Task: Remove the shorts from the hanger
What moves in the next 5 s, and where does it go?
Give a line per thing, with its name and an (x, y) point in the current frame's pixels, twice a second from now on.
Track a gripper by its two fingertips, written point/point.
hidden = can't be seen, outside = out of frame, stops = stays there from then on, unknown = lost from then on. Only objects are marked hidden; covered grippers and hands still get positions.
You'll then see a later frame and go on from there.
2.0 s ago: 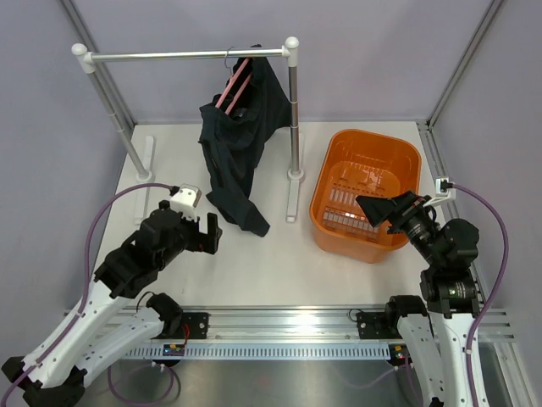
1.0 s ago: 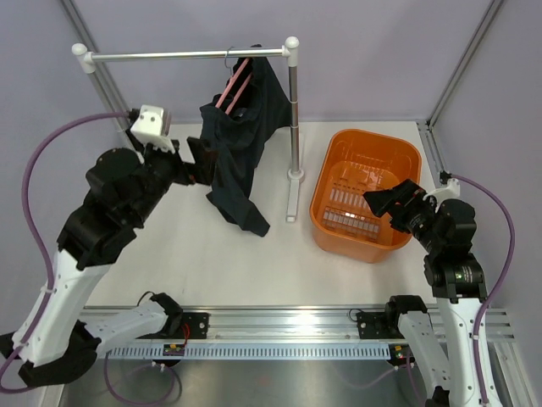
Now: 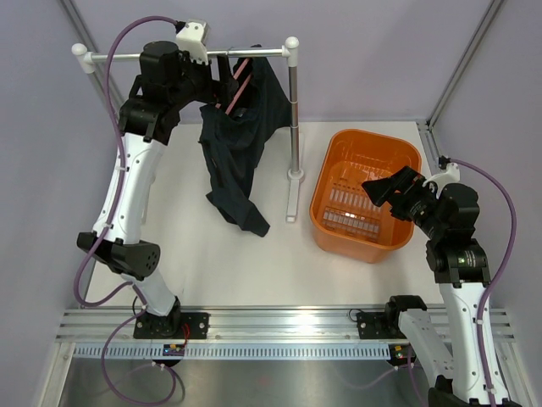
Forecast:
dark shorts: (241, 142) (241, 142) (240, 142) (238, 141) (235, 151) (231, 162) (221, 197) (223, 230) (219, 236) stops
pink hanger: (234, 92) (234, 92) (233, 90) (231, 89) (229, 102) (226, 117) (214, 158) (225, 200) (222, 206) stops
robot's left gripper: (207, 78)/(236, 83) (217, 81)/(242, 87) (228, 85)/(236, 87) (231, 84)/(232, 84) (225, 78)/(226, 78) (227, 105)/(227, 106) (216, 154)/(217, 154) (231, 193)/(231, 193) (231, 196)/(232, 197) (230, 200)/(231, 200) (228, 200)/(229, 201)
robot's right gripper: (365, 183)/(386, 194) (365, 183)/(386, 194) (364, 183)/(386, 193) (364, 183)/(385, 193) (363, 182)/(385, 191) (361, 182)/(382, 191) (307, 182)/(333, 182) (255, 183)/(287, 177) (253, 180)/(281, 175) (268, 172)/(269, 172) (280, 159)/(281, 159)

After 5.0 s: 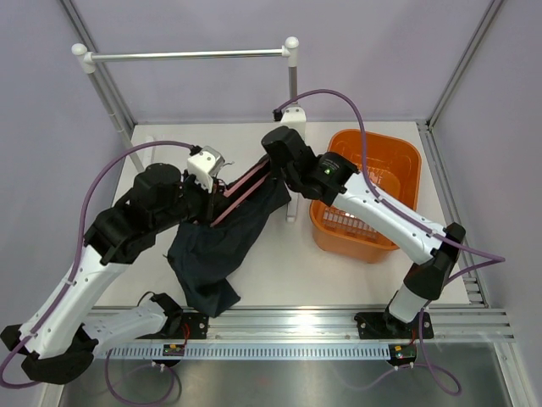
dark shorts: (221, 237) (232, 232) (227, 238) (213, 250) (211, 239) (223, 233) (228, 228) (232, 226) (232, 233) (212, 250) (225, 266)
pink hanger: (222, 206) (230, 198) (225, 187) (220, 161) (204, 126) (186, 117) (184, 108) (187, 108) (180, 120) (186, 115) (181, 106)
robot's left gripper: (228, 200)/(229, 201) (223, 208)/(224, 208) (219, 196)/(220, 196) (218, 165)/(219, 166) (204, 124)/(205, 124) (182, 108)/(182, 108) (178, 97)/(178, 97) (189, 103)/(189, 103) (175, 116)/(175, 116) (185, 113)/(185, 113) (183, 105)/(184, 105)
robot's right gripper: (281, 159)/(282, 159) (296, 147)/(297, 147) (280, 176)/(280, 176) (237, 221)/(238, 221) (225, 244)/(226, 243) (236, 245)/(237, 244) (266, 236)/(267, 235) (293, 223)/(294, 223) (314, 197)/(315, 196) (230, 260)/(231, 259) (233, 255)/(234, 254)

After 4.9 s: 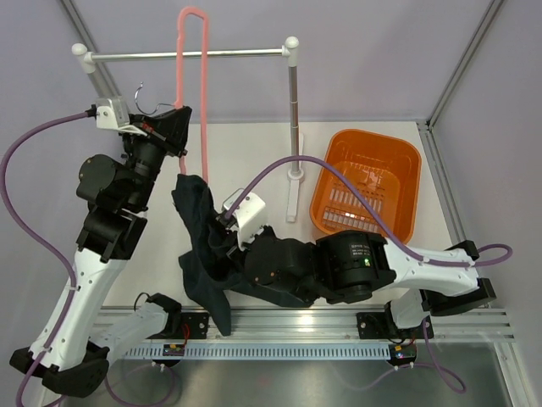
dark shorts: (220, 259) (249, 296) (316, 214) (383, 131) (380, 149) (367, 177) (357, 198) stops
pink hanger: (191, 112) (142, 78) (165, 109) (188, 140) (194, 152) (198, 161) (206, 159) (218, 122) (219, 96) (225, 89) (226, 88)
robot's left gripper: (186, 106)/(187, 106) (145, 88)/(146, 87) (169, 99)/(170, 99) (186, 139)/(186, 139) (189, 151)/(189, 151) (191, 165)/(191, 165) (206, 152)/(207, 152) (217, 108)/(217, 108) (218, 88)/(218, 88) (224, 83)/(224, 83) (225, 84)/(228, 83)
robot's right gripper: (232, 251)/(233, 251) (256, 242)/(257, 241) (342, 99)/(343, 99) (460, 31)/(462, 32) (381, 65)/(383, 65) (374, 137)/(397, 144) (367, 141)/(400, 153) (356, 153)/(388, 161) (351, 156)/(382, 162) (348, 158)/(379, 163) (346, 161)/(376, 165)

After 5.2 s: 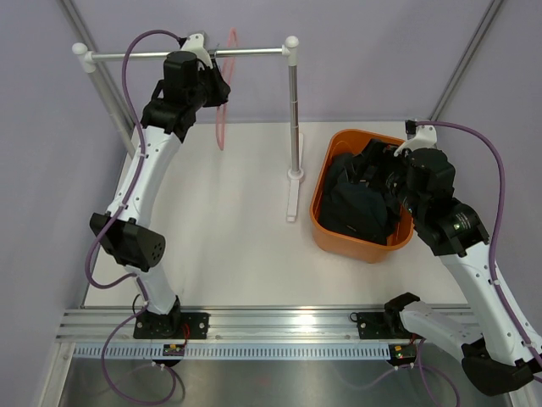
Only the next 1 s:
robot's left gripper: (224, 89)/(228, 88) (204, 90)/(215, 88) (205, 152)/(222, 154)
robot's right gripper: (346, 161)/(376, 165) (347, 162)/(377, 167) (351, 174)/(380, 176)

